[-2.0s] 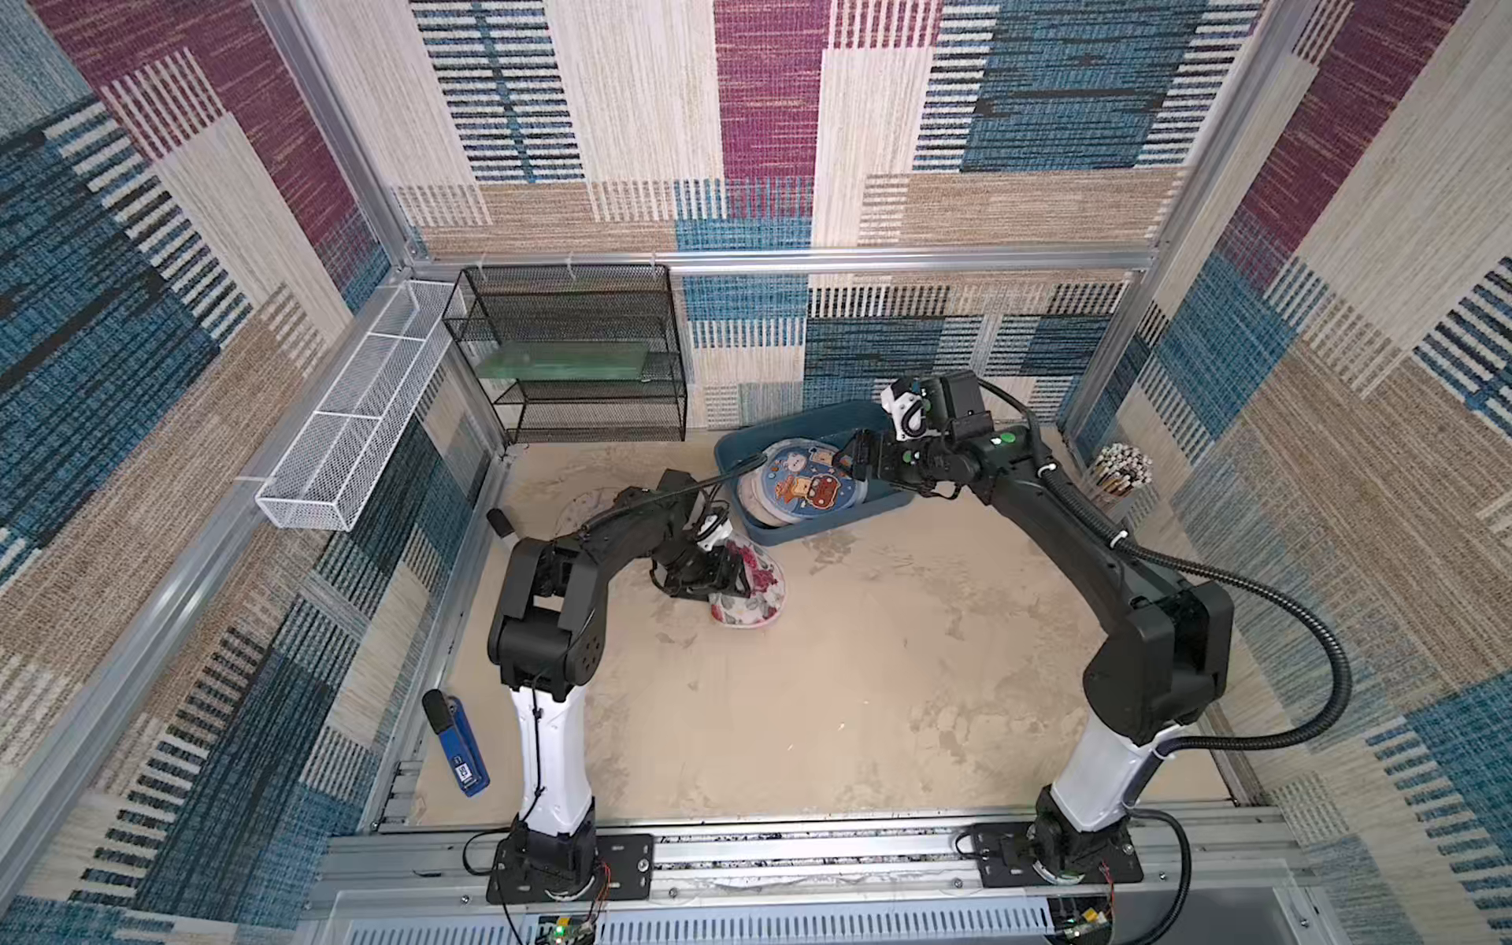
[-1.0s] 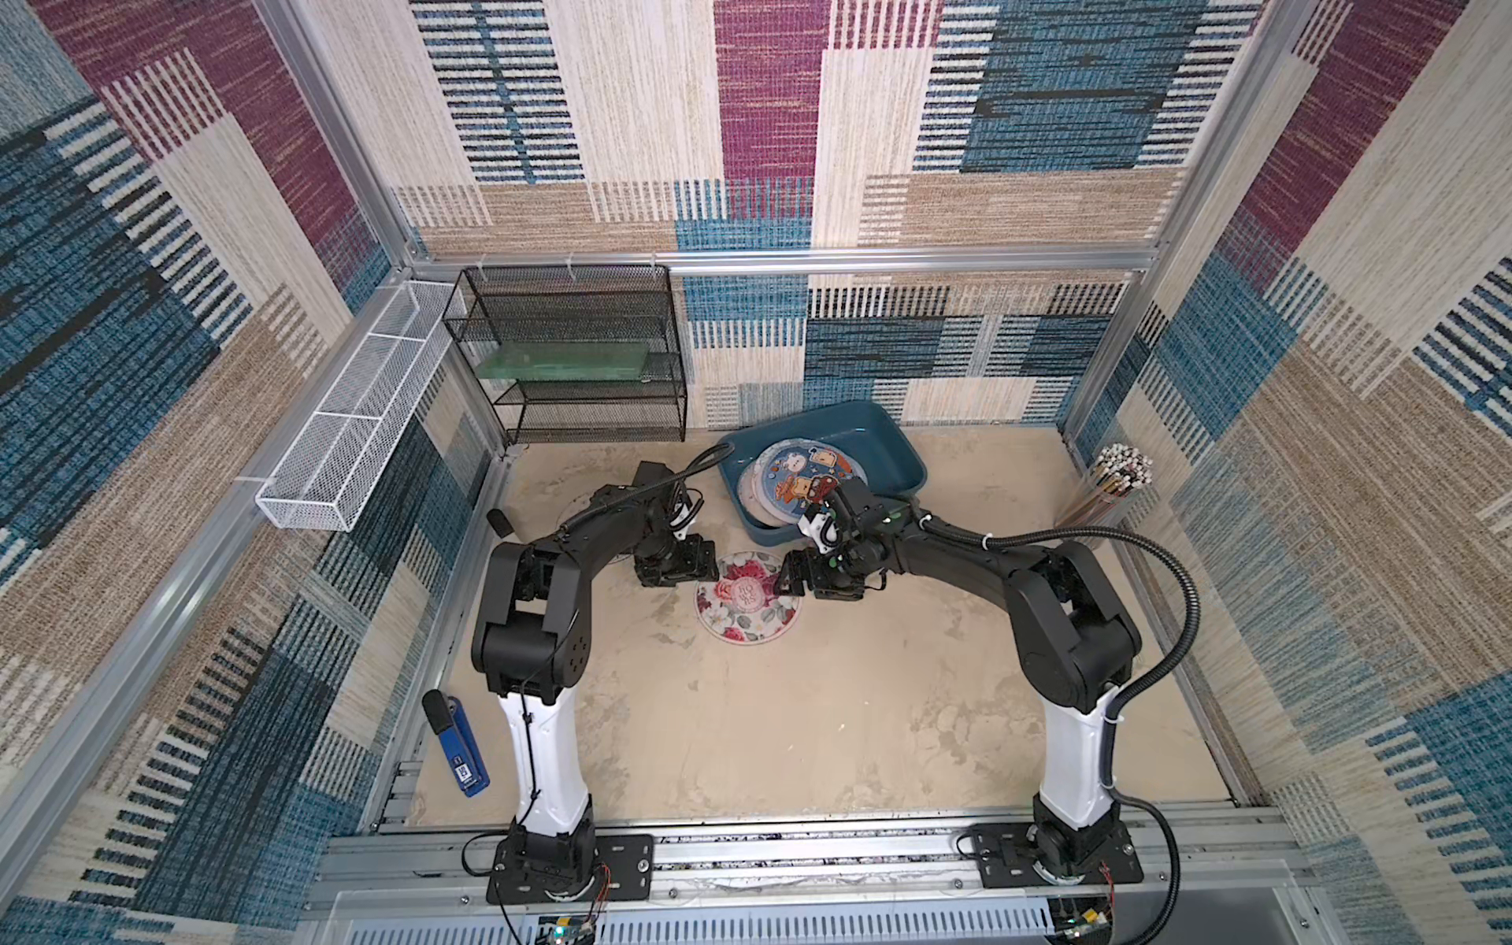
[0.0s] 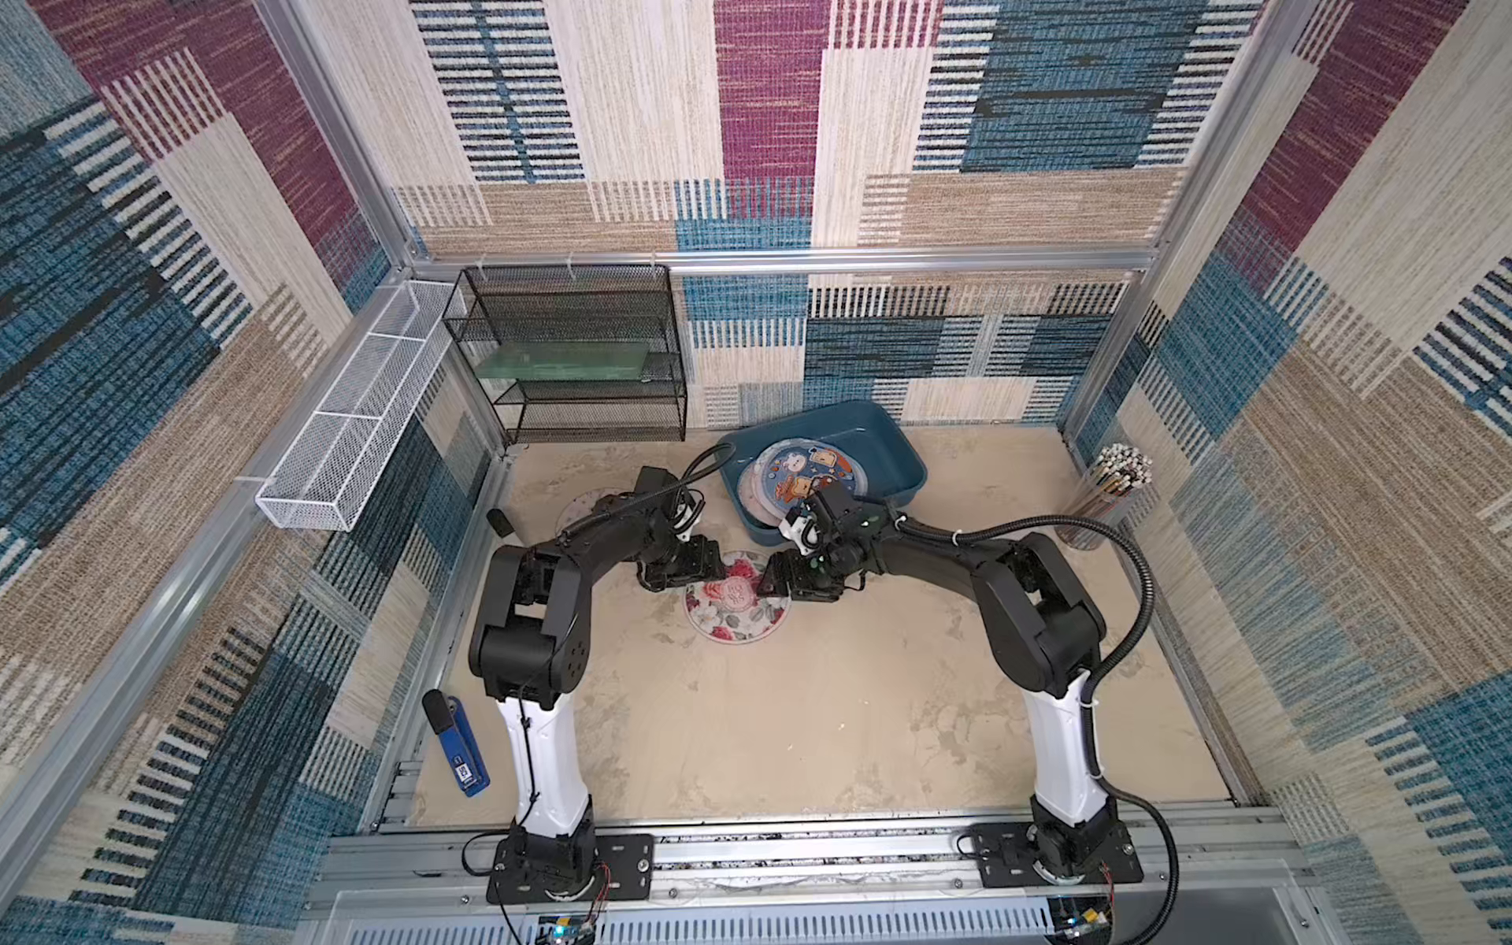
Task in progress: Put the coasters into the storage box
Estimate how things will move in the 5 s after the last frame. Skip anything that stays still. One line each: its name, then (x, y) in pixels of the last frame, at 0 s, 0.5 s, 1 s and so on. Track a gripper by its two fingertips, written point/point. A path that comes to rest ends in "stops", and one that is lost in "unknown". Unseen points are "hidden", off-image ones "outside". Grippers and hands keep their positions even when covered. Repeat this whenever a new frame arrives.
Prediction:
red floral coaster: (737, 598) (735, 600) (733, 604) (714, 586) (712, 556) (770, 483) (808, 454) (810, 470) (806, 473) stops
robot's left gripper: (690, 587)/(725, 581) (694, 588)/(722, 583) (702, 600)/(711, 598) (703, 589)/(704, 589) (711, 531)/(711, 531) (769, 459)/(769, 459) (810, 437)/(811, 437) (794, 464)/(795, 463) (762, 476)/(792, 467) (728, 473)/(765, 466) (618, 512)/(656, 497)
robot's right gripper: (759, 594)/(792, 598) (757, 595)/(789, 598) (757, 594)/(789, 598) (771, 595)/(807, 600) (796, 596)/(835, 603) (811, 590)/(850, 598) (827, 589)/(866, 598) (832, 581)/(870, 592) (826, 577)/(864, 587) (817, 576)/(854, 586) (801, 574)/(837, 582)

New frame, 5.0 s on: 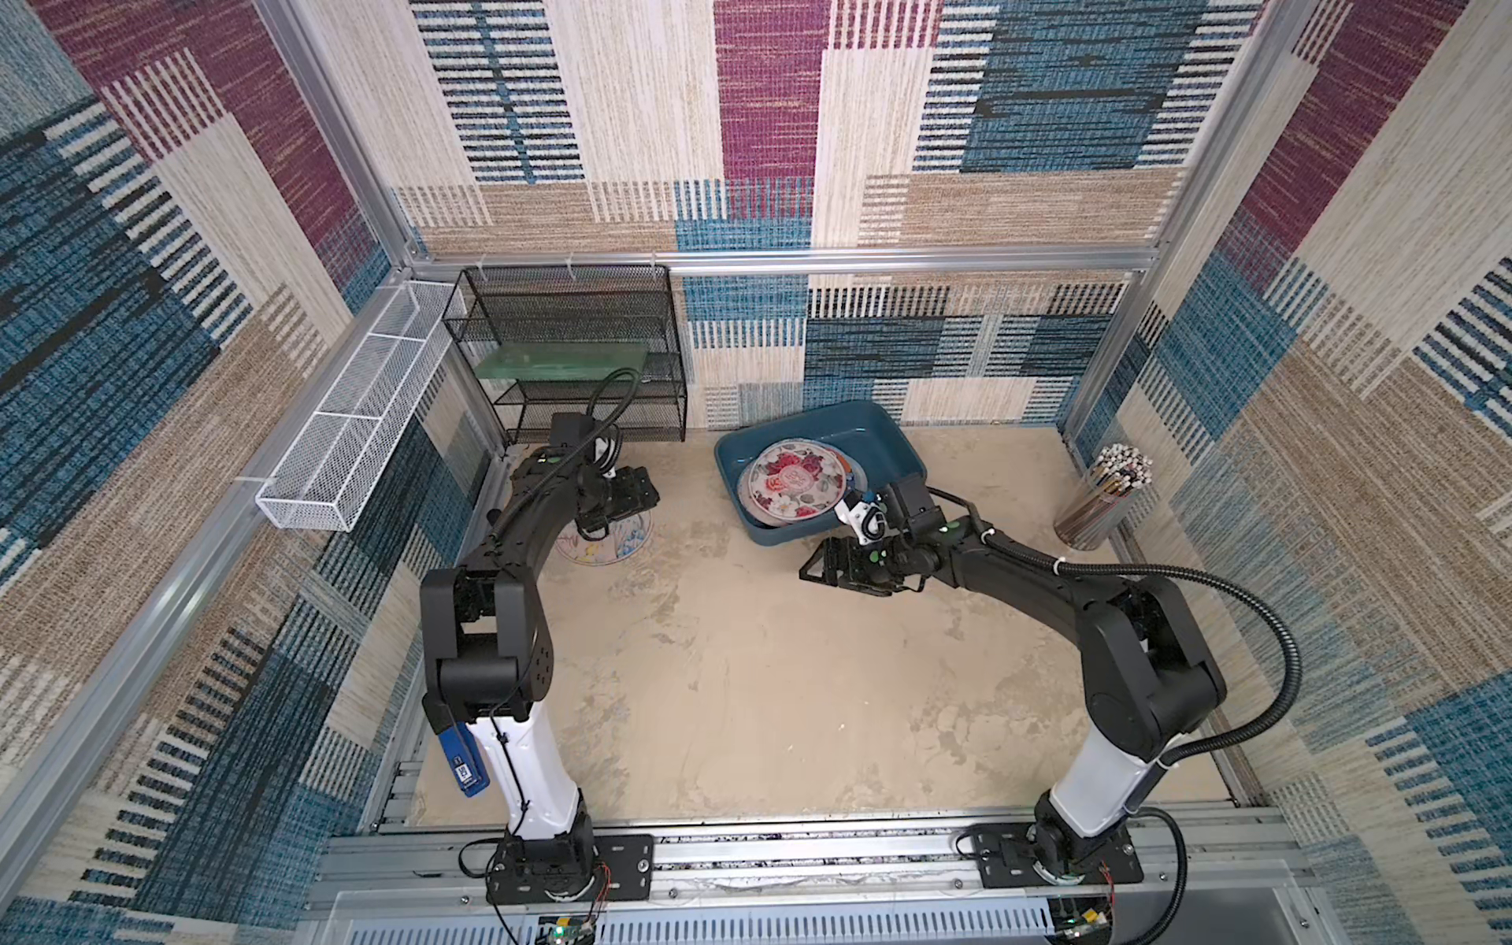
pastel patterned coaster: (602, 524) (602, 524) (602, 524) (602, 524) (631, 527) (685, 524) (685, 524) (685, 524) (700, 542) (718, 564) (732, 581)
robot's left gripper: (618, 512)/(656, 497) (553, 530)/(592, 513) (543, 521)/(583, 507) (551, 522)/(590, 508) (589, 529)/(624, 517) (650, 559)/(684, 552) (625, 523)/(664, 518) (637, 504)/(673, 499) (679, 535)/(712, 534) (706, 619)/(740, 619) (665, 594)/(707, 590)

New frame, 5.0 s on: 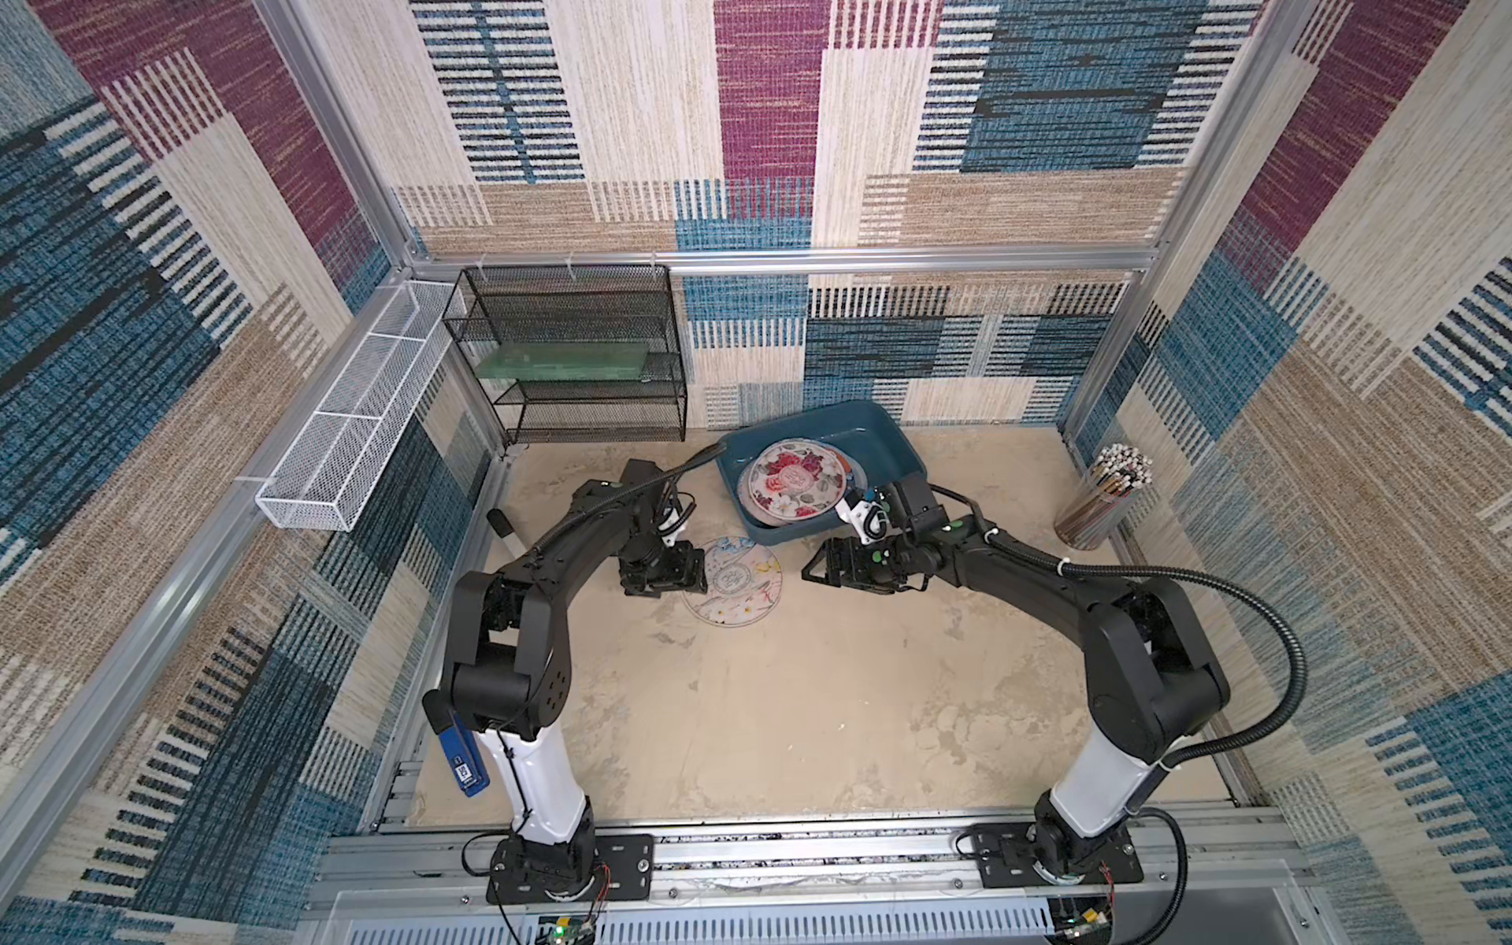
pastel patterned coaster: (732, 581) (732, 581) (754, 598) (791, 612) (789, 612) (777, 610) (773, 613) (784, 560) (798, 491) (800, 475) (800, 468)
robot's left gripper: (665, 594)/(707, 590) (674, 539)/(711, 535) (706, 584)/(741, 582) (720, 630)/(756, 629) (722, 627)/(757, 624) (732, 629)/(764, 625) (745, 626)/(760, 624) (749, 597)/(751, 597) (780, 511)/(781, 511) (817, 462)/(818, 462) (785, 479)/(801, 479)
robot's right gripper: (803, 575)/(839, 581) (798, 583)/(836, 588) (803, 583)/(841, 590) (817, 596)/(856, 602) (811, 608)/(847, 611) (794, 612)/(829, 614) (791, 613)/(824, 615) (822, 613)/(858, 619) (844, 613)/(881, 621) (858, 607)/(896, 617) (877, 610)/(915, 622)

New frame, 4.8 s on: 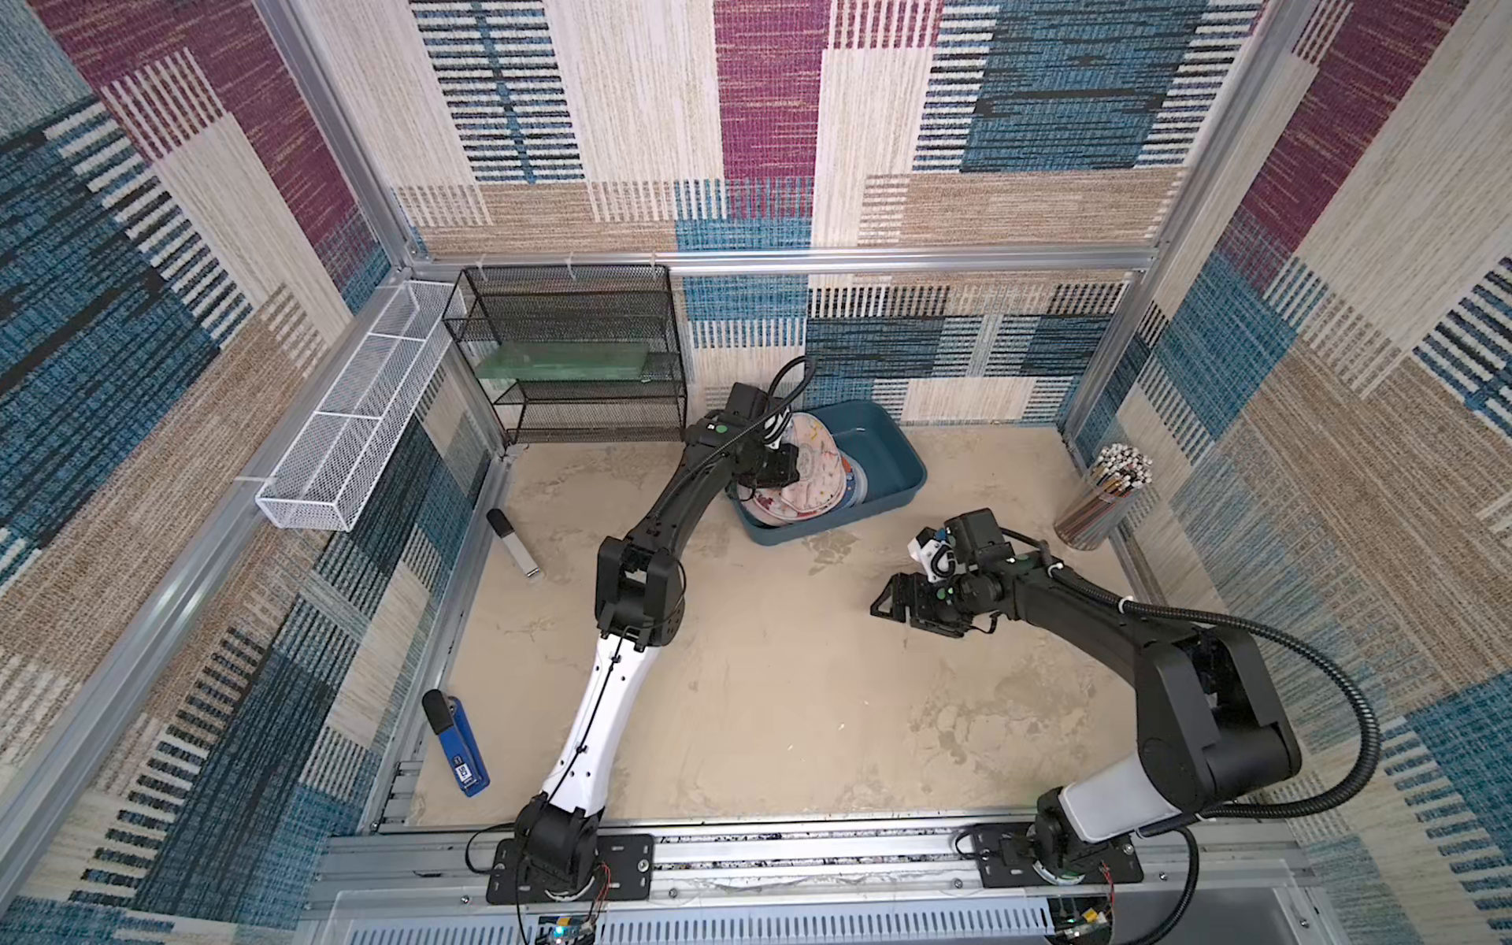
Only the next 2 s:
robot's left gripper: (800, 476)/(801, 476) (757, 482)/(798, 481) (702, 493)/(758, 499) (582, 576)/(643, 574) (570, 582)/(630, 580)
robot's right gripper: (872, 610)/(910, 622) (877, 606)/(914, 618) (912, 552)/(955, 567) (974, 536)/(1029, 546) (973, 547)/(1028, 550)

